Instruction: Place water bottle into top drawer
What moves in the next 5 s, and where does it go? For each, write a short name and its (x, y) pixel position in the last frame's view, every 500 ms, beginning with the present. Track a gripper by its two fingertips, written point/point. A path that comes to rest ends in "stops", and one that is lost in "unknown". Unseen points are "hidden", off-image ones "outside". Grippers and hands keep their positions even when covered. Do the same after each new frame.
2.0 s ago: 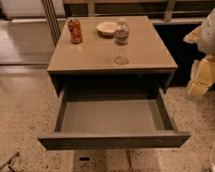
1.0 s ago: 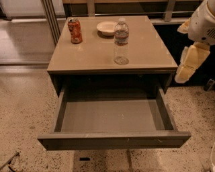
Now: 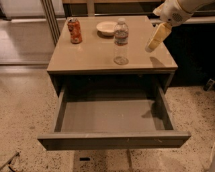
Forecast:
robot gripper: (148, 50)/(154, 12) (136, 46)/(144, 11) (129, 45)/(137, 14) (124, 47)/(132, 18) (119, 47)/(127, 19) (117, 47)/(125, 18) (116, 49)/(123, 21) (114, 49)/(122, 24) (113, 45)/(118, 29) (114, 44)/(118, 31) (115, 42)/(118, 30)

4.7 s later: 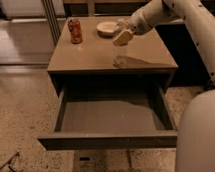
clear plastic water bottle: (120, 42) (121, 39) (123, 38) (124, 38) (124, 44) (125, 54) (125, 73) (124, 86) (123, 92) (120, 100) (118, 106)
robot gripper: (115, 43)/(118, 32) (115, 41)/(118, 30) (116, 40)/(119, 27) (116, 40)/(120, 27) (117, 46)/(120, 32) (117, 56)/(120, 42) (118, 76)/(119, 61) (117, 90)/(118, 74) (117, 96)/(117, 81) (115, 103)/(115, 90) (114, 108)/(113, 96)

